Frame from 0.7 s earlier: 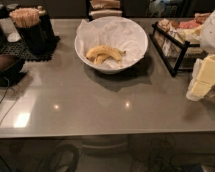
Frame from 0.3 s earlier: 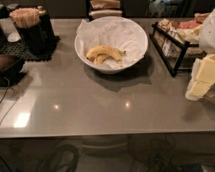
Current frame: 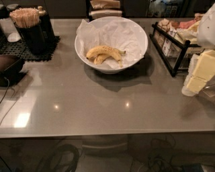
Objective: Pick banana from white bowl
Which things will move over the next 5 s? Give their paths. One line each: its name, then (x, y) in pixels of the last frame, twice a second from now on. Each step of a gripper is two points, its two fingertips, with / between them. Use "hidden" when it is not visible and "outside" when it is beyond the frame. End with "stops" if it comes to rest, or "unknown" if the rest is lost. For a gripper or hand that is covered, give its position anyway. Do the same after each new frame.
robot gripper: (187, 94)/(189, 31) (168, 78)/(165, 22) (158, 70)/(153, 17) (152, 66)/(146, 14) (145, 61)/(140, 10) (143, 59)/(138, 9) (141, 56)/(136, 8) (131, 49)/(126, 12) (127, 42)/(124, 21) (125, 47)/(124, 25) (119, 54)/(115, 31)

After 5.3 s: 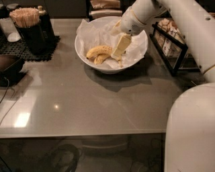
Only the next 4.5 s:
spotted yellow banana: (105, 52) (105, 52) (105, 52) (105, 52) (105, 52) (106, 52) (108, 50) (112, 44) (117, 39) (125, 35)
robot gripper: (115, 58)/(112, 33) (111, 59)/(108, 36) (110, 59)/(108, 39) (111, 60)/(111, 42) (114, 59)/(114, 47) (116, 57)/(117, 48) (118, 54)/(119, 45) (121, 46)/(122, 37) (125, 39)/(126, 30) (135, 35)/(134, 24)

